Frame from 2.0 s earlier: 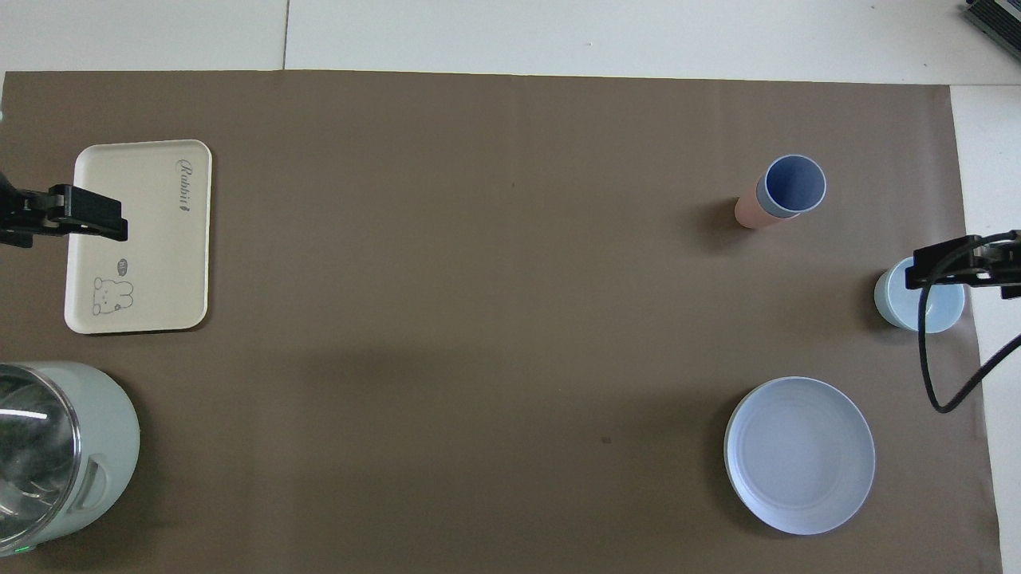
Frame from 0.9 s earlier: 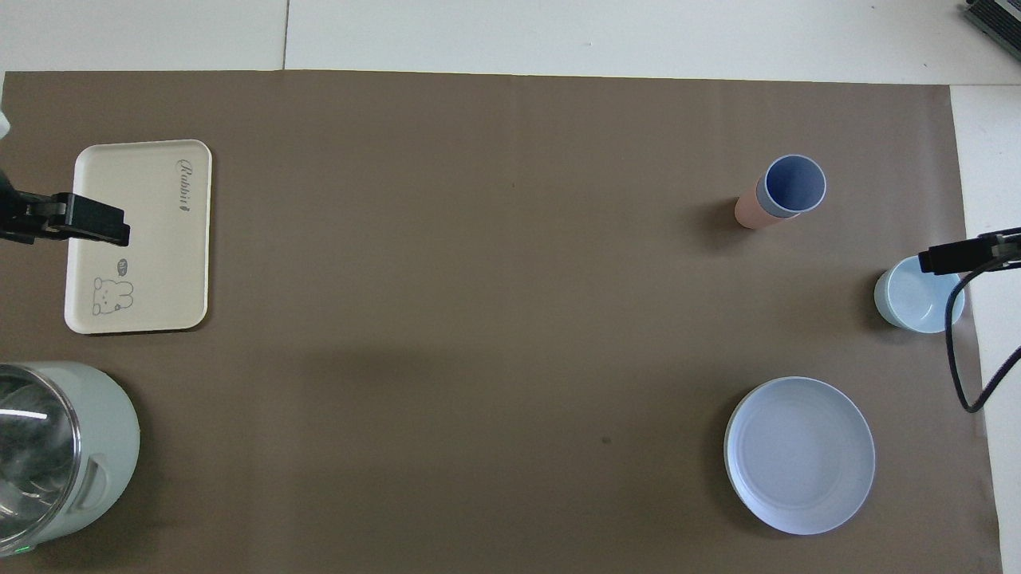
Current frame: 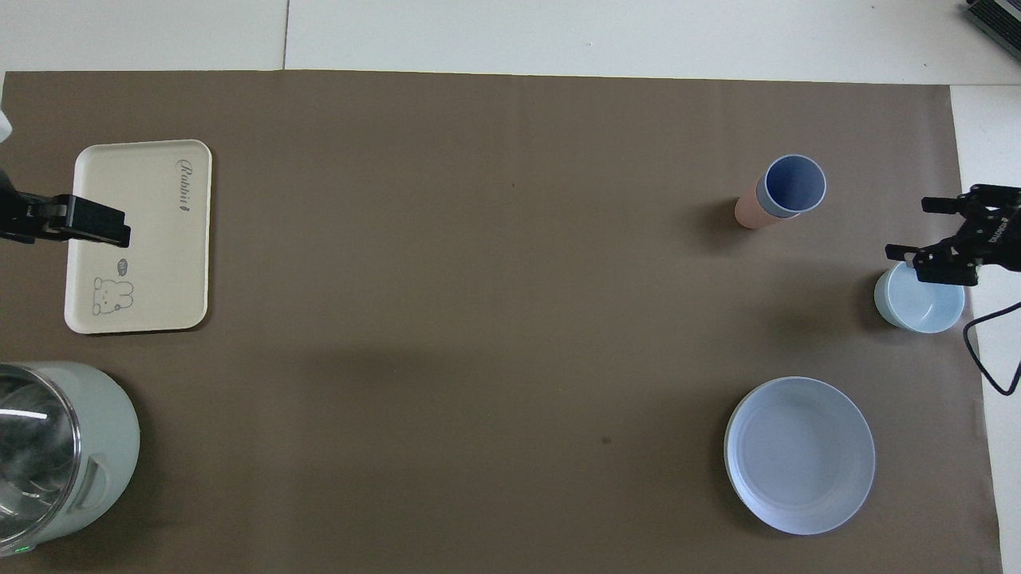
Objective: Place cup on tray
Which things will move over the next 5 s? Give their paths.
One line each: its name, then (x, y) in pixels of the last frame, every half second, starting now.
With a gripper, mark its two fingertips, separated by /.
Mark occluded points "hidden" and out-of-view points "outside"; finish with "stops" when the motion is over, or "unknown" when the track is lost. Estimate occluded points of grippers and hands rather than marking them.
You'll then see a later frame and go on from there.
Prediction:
blue cup: (782, 191) (782, 191) (782, 191) (782, 191) (782, 191) (782, 191) (781, 190) (779, 187) (790, 172) (790, 150) (716, 160)
pink cup: (767, 199) (767, 199) (767, 199) (767, 199) (767, 199) (767, 199) (767, 199) (766, 198) (781, 186) (781, 176) (723, 194)
robot's left gripper: (121, 236)/(32, 233) (124, 238)/(35, 236) (123, 237)/(34, 235) (123, 236)/(34, 233) (125, 237)/(36, 234) (125, 237)/(36, 234) (125, 237)/(36, 234) (127, 236)/(39, 234) (127, 236)/(39, 233) (130, 238)/(43, 235) (234, 246)/(159, 255)
robot's right gripper: (920, 205)/(886, 248) (855, 203)/(830, 248) (820, 203)/(797, 245) (802, 189)/(778, 232) (792, 182)/(767, 224) (788, 176)/(761, 218) (782, 172)/(754, 213) (769, 171)/(744, 207) (780, 159)/(753, 194) (787, 142)/(754, 176) (747, 141)/(698, 171)

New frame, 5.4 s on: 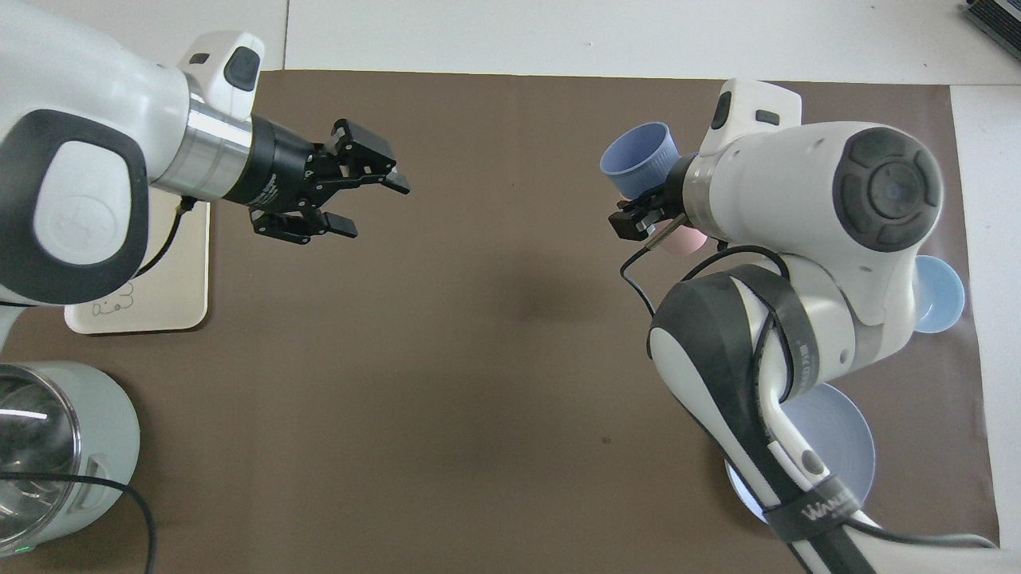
blue cup: (649, 169) (613, 201) (601, 214) (601, 213) (586, 193) (425, 126) (236, 133) (111, 172) (86, 198) stops
pink cup: (670, 210) hidden hidden hidden hidden (635, 222) (692, 174) (748, 165) (773, 182) (777, 188) (766, 195)
robot's left gripper: (401, 187)/(352, 228) (537, 164)/(507, 203) (574, 205)/(545, 239) (581, 230)/(574, 238) (562, 208)/(558, 213) (396, 128)/(392, 133) (203, 132)/(199, 133) (69, 170)/(63, 170) (52, 195)/(47, 195) (67, 185)/(18, 184) (76, 165)/(2, 160)
robot's right gripper: (679, 168)/(627, 204) (634, 196)/(592, 244) (633, 197)/(597, 250) (633, 197)/(597, 250) (640, 191)/(603, 244) (639, 192)/(602, 245) (694, 142)/(653, 188) (753, 131)/(719, 168) (768, 154)/(743, 194) (773, 160)/(751, 200) (762, 168)/(740, 208)

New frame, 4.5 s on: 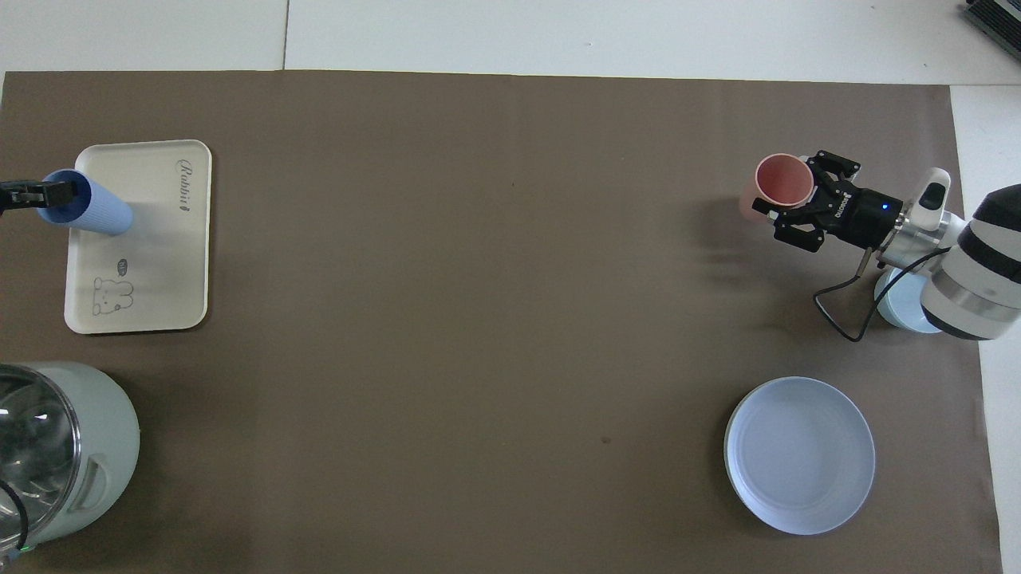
robot's left gripper: (67, 186)/(20, 185) (71, 165)/outside (143, 179)/(61, 180) (133, 260)/(40, 258) (153, 264)/(61, 258) (135, 266)/(42, 264) (133, 267)/(44, 269) (128, 257)/(37, 259) (149, 271)/(61, 273) (140, 267)/(50, 269) (137, 258)/(46, 261)
robot's right gripper: (773, 160)/(751, 200) (762, 168)/(740, 208) (765, 163)/(741, 210) (792, 142)/(767, 191) (858, 133)/(824, 180) (838, 146)/(780, 186) (918, 219)/(844, 228) (1014, 279)/(924, 272) (1012, 296)/(920, 287) (1004, 296)/(912, 288) (986, 291)/(896, 284)

